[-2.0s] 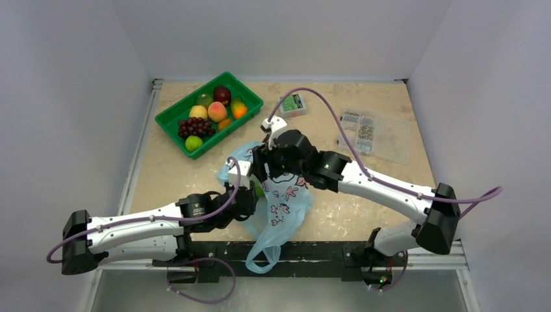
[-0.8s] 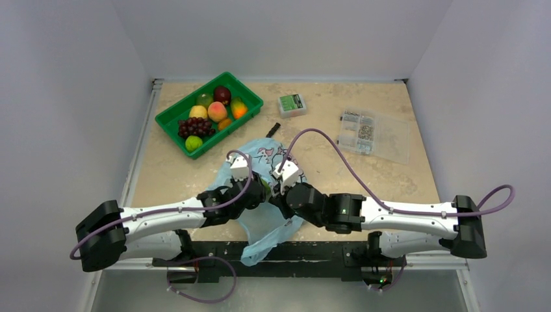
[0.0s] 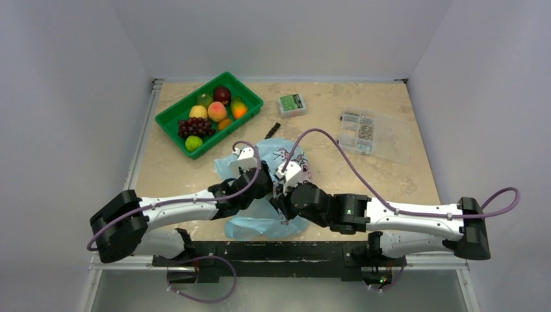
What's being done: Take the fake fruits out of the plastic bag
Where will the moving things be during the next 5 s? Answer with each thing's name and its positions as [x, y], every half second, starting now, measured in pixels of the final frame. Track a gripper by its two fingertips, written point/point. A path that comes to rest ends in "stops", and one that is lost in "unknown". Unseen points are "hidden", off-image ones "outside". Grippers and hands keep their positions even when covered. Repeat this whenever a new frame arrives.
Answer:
light blue plastic bag: [263, 189] [274, 187] [280, 185] [276, 185] [272, 185] [269, 184] [267, 184] stops
bumpy green fake fruit: hidden hidden hidden hidden [236, 153] [208, 127] hidden hidden [177, 113] stops
robot's left gripper: [265, 177]/[277, 176] [267, 179]/[286, 178] [268, 175]/[285, 175] [259, 180]/[275, 183] [240, 148]/[253, 149] [194, 127]/[214, 124] [178, 105]/[195, 97] [167, 115]/[180, 106] [164, 121]/[184, 108] [180, 128]/[198, 116] [226, 169]/[237, 176]
robot's right gripper: [273, 200]/[274, 199] [282, 203]/[283, 203] [290, 206]/[291, 206] [293, 205]/[294, 204] [298, 200]/[299, 200] [299, 193]/[300, 193] [295, 192]/[296, 192] [295, 190]/[297, 190] [294, 191]/[295, 191] [290, 187]/[291, 186] [280, 187]/[281, 186]

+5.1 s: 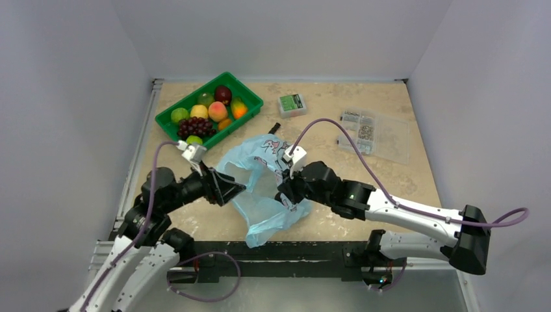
light blue plastic bag: [264, 185] [270, 186] [270, 186] [272, 184] [275, 185] [275, 187] [275, 184] [275, 182] stops
dark purple fake plum: [282, 197] [282, 196] [285, 196] [287, 196] hidden hidden hidden [249, 165] [199, 139] hidden hidden
robot's left gripper: [234, 179]/[245, 186] [256, 189]/[266, 193] [269, 193]/[279, 195] [277, 189]/[287, 192] [281, 194]/[294, 198] [284, 203]/[294, 207] [278, 184]/[290, 189] [242, 169]/[255, 173] [192, 147]/[207, 145] [181, 140]/[191, 132] [206, 95]/[215, 88]
robot's right gripper: [278, 187]/[279, 186] [280, 192]/[281, 191] [295, 198]/[310, 193] [305, 203]/[306, 203] [304, 202]/[305, 202] [304, 202]/[305, 202] [303, 202]/[304, 201] stops

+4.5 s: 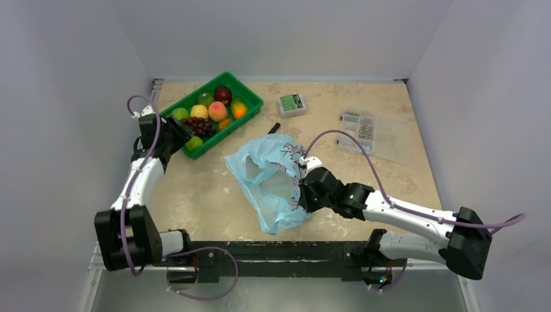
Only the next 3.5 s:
light blue plastic bag: [271, 182] [271, 182] [271, 182] [271, 182] [284, 169] [294, 166] [301, 168] [307, 169]
robot's left gripper: [181, 141]/[191, 132] [205, 95]/[214, 88] [221, 100]/[230, 94] [215, 105]/[232, 93] [208, 113]/[226, 103] [204, 165]/[222, 160] [194, 164]/[212, 162] [183, 161]/[204, 160]
robot's right gripper: [299, 202]/[300, 202] [299, 202]/[300, 202] [299, 202]/[300, 202] [299, 202]/[300, 202] [314, 183]/[315, 183] [322, 171]/[342, 171] [335, 149]/[365, 148] [368, 138]/[399, 140]

